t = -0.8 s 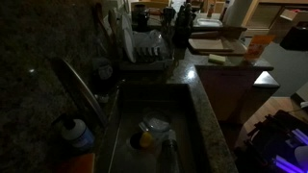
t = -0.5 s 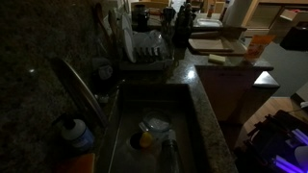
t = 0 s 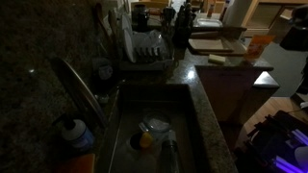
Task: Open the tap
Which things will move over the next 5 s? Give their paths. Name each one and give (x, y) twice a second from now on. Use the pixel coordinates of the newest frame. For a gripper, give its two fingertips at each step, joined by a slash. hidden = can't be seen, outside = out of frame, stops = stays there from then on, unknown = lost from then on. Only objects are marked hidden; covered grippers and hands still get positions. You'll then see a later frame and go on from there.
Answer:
black robot gripper: (297, 91)/(306, 98) (268, 105)/(283, 112) (259, 90)/(271, 100) (246, 83)/(256, 96) (209, 106)/(218, 121) (175, 102)/(181, 117) (165, 96)/(171, 109) (141, 95)/(144, 107) (122, 101)/(124, 114) (114, 97)/(114, 111) (106, 93)/(103, 107)

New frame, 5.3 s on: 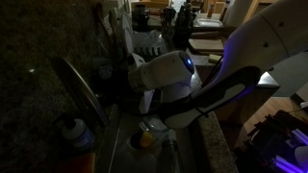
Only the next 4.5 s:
black robot gripper: (102, 91)/(98, 105) (102, 87)/(97, 100) (102, 82)/(97, 94) (102, 81)/(96, 93) (100, 81)/(95, 92) (99, 81)/(93, 92) (97, 82)/(91, 92) (95, 82)/(91, 91) (95, 80)/(91, 89) (96, 78)/(91, 88)

